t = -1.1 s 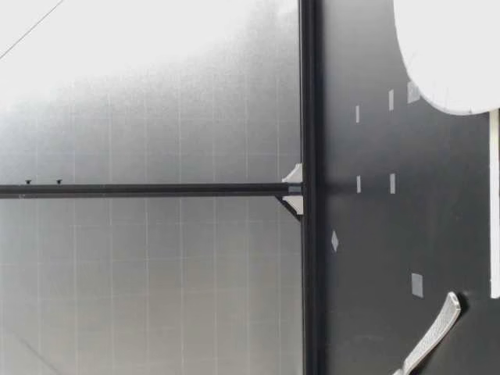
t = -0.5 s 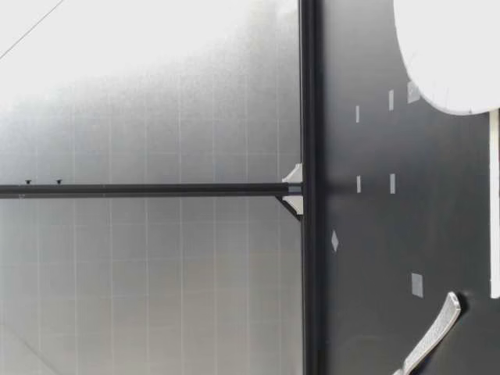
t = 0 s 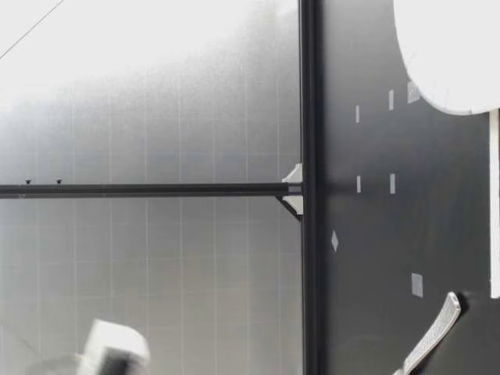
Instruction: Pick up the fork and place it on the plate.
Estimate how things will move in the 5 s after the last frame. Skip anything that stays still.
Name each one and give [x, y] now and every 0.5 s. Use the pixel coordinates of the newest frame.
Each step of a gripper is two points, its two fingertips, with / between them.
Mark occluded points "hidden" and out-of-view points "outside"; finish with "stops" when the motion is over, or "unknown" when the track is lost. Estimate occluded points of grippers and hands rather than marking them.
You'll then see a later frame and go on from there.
silver metal fork: [412, 359] [412, 359] [412, 359] [412, 359] [412, 359] [415, 350] [342, 297] [218, 217] [91, 141] [84, 83] [88, 71]
robot's left gripper: outside outside [341, 346]/outside [369, 344]/outside [385, 348]/outside [391, 351]/outside [349, 342]/[351, 344] [214, 219]/[218, 221] [102, 162]/[106, 161] [95, 107]/[99, 107] [99, 97]/[103, 96]

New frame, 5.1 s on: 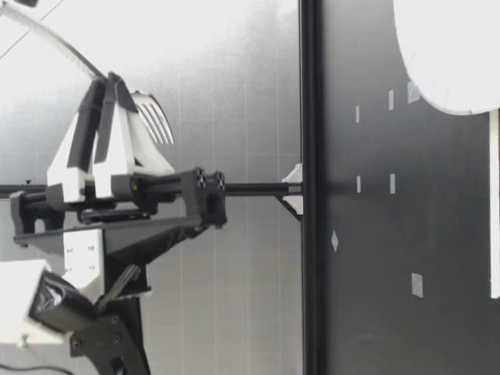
silver metal fork: [89, 69] [94, 65] [109, 67] [137, 49] hidden hidden hidden hidden hidden hidden hidden
robot's left gripper: [98, 92]/[102, 91] [96, 85]/[100, 84] [106, 85]/[119, 81] [61, 89]/[145, 66] [53, 152]/[125, 130] [58, 153]/[125, 132] [43, 143]/[116, 130] outside/[100, 135] outside/[40, 136] outside/[1, 199] outside/[32, 239]
robot's right gripper: outside [12, 3]/outside [15, 2]/[4, 6] outside/[0, 3] outside outside outside outside outside outside outside

